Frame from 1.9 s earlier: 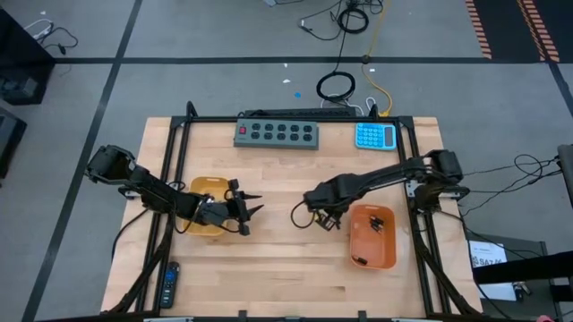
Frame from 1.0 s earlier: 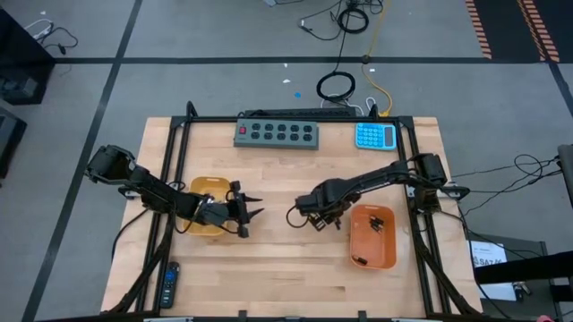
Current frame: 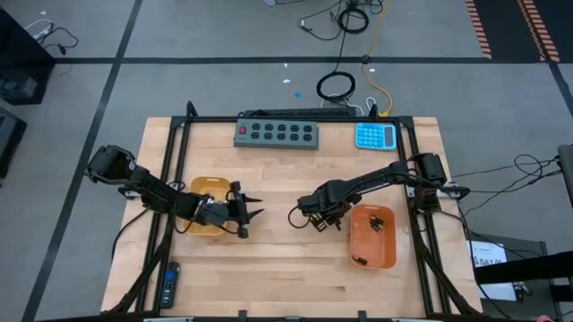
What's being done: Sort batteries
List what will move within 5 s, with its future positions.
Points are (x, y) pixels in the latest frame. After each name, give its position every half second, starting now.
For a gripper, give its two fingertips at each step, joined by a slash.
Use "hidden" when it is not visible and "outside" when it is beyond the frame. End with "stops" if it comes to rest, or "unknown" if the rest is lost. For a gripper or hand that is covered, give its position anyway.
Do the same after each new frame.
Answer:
black and copper battery: (338, 225) (337, 225) (334, 226) hidden (335, 227) (339, 225) hidden (360, 237) stops
robot's right gripper: (333, 217)/(338, 212) (333, 219)/(337, 216) (331, 213)/(331, 213) (336, 213)/(336, 213) (356, 227)/(356, 227) (358, 234)/(362, 231) (347, 227)/(350, 225) (333, 218)/(339, 212) (340, 217)/(346, 211) (346, 221)/(351, 215) (344, 222)/(346, 218)

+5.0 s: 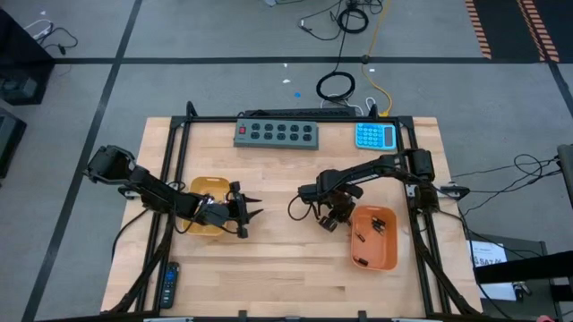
robot's left gripper: (262, 201)/(263, 210) (262, 201)/(263, 210) (261, 202)/(262, 210) (262, 203)/(263, 212) (238, 193)/(239, 202) (222, 186)/(222, 188) stops
robot's right gripper: (344, 222)/(346, 218) (328, 212)/(328, 212) (346, 228)/(346, 228) (361, 236)/(366, 233) (351, 209)/(354, 204) (356, 195)/(357, 195) (359, 188)/(359, 188) (366, 176)/(366, 176) (373, 159)/(373, 159) (361, 156)/(361, 156) (356, 163)/(356, 163)

